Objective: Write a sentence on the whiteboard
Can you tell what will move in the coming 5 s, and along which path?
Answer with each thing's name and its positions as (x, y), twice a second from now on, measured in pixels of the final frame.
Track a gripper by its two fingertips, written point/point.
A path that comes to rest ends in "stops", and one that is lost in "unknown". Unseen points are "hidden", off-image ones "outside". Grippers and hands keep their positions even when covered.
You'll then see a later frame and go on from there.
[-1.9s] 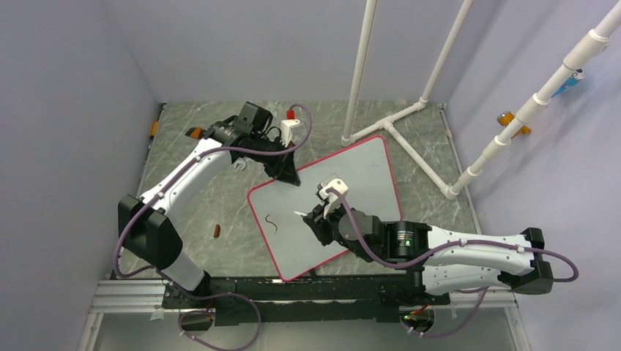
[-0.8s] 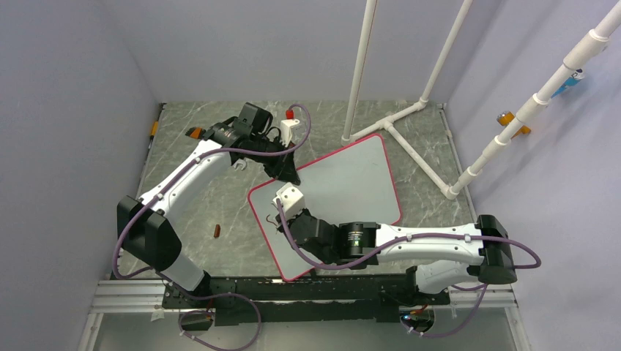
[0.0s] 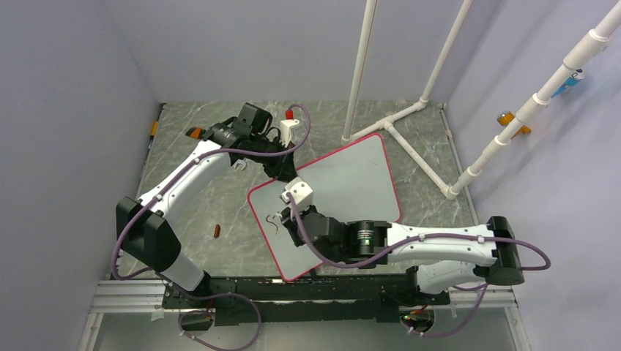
white marker pen: (288, 219) (280, 210) (280, 209) (288, 217) (292, 225) (294, 221) (297, 215) (303, 215) (296, 219) (292, 217) (292, 215)
robot's right gripper: (283, 218)/(285, 216) (274, 210)/(277, 208) (275, 209)/(278, 207) (284, 216)/(286, 215) (288, 226)/(291, 224) (291, 225)/(294, 223) (297, 212)/(300, 210) (300, 215)/(303, 213) (292, 221)/(295, 219) (289, 218)/(292, 216) (289, 213)/(292, 211)

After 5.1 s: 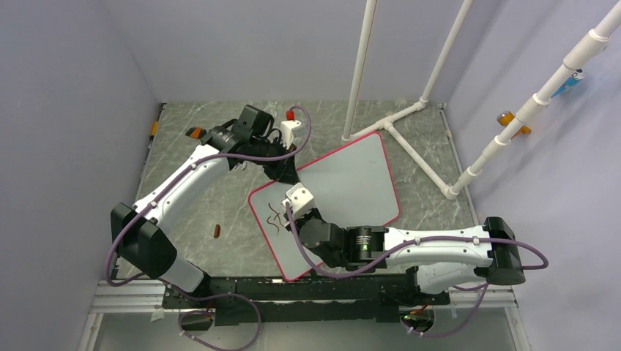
robot's right gripper: (289, 213)/(292, 211) (295, 219)/(298, 217) (296, 222)/(299, 220) (292, 217)/(295, 215) (293, 209)/(296, 207) (300, 207)/(303, 205) (297, 210)/(300, 208) (296, 218)/(299, 216) (303, 217)/(306, 215) (298, 210)/(301, 208) (295, 206)/(298, 205)

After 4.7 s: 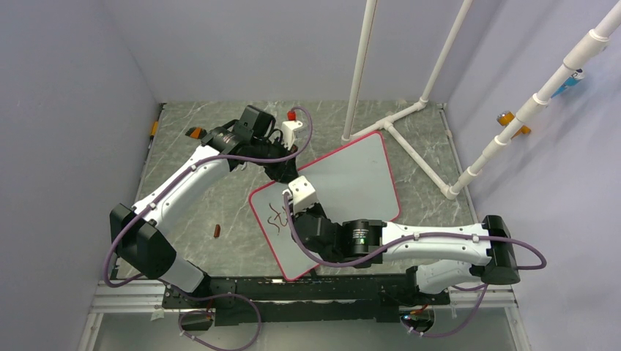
white marker pen: (293, 210) (300, 208) (304, 211) (302, 212) (308, 214) (307, 213) (304, 207) (307, 206) (312, 209) (317, 207) (320, 199)
robot's right gripper: (296, 209)/(299, 207) (298, 205)/(301, 203) (303, 206)/(306, 204) (301, 207)/(304, 205) (306, 213)/(309, 211) (305, 212)/(308, 210) (304, 202)/(307, 200) (305, 202)/(308, 201) (309, 208)/(312, 207) (313, 204)/(316, 202) (314, 195)/(317, 194)

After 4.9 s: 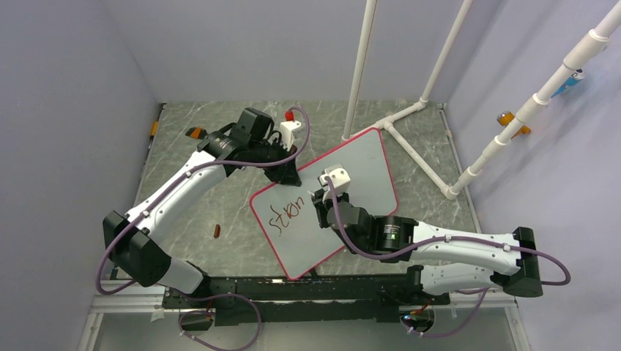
robot's right gripper: (314, 196)/(317, 195) (313, 194)/(316, 192) (308, 197)/(311, 195) (313, 201)/(316, 200) (315, 193)/(318, 192) (314, 191)/(317, 190) (316, 200)/(319, 199) (316, 211)/(319, 209) (310, 211)/(313, 210) (322, 196)/(325, 195) (317, 197)/(320, 196)

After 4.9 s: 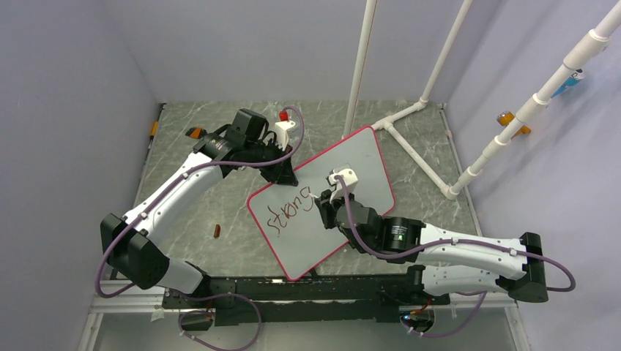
white marker pen: (323, 201) (324, 197) (327, 193) (325, 190) (323, 192) (325, 197) (330, 197) (331, 189) (329, 183) (328, 182) (331, 188)
robot's right gripper: (317, 198)/(320, 197) (319, 194)/(322, 193) (322, 190)/(325, 189) (320, 188)/(323, 187) (317, 190)/(320, 188) (319, 196)/(322, 195) (325, 197)/(328, 196) (329, 182)/(332, 180) (324, 181)/(327, 180) (324, 181)/(327, 180) (326, 187)/(329, 186)

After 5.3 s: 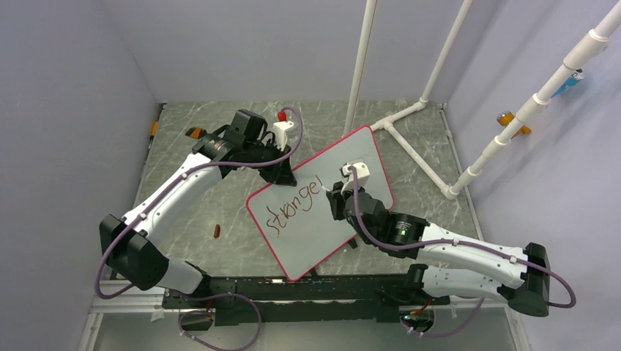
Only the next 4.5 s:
white marker pen: (333, 193) (335, 197) (332, 193) (329, 185) (330, 179) (351, 176) (368, 177) (359, 188) (352, 189) (349, 181)
robot's right gripper: (328, 192)/(331, 191) (329, 197)/(332, 196) (328, 192)/(331, 191) (325, 185)/(329, 184) (326, 177)/(329, 176) (356, 164)/(360, 163) (364, 174)/(367, 173) (354, 188)/(357, 187) (347, 189)/(351, 188) (346, 177)/(349, 176)

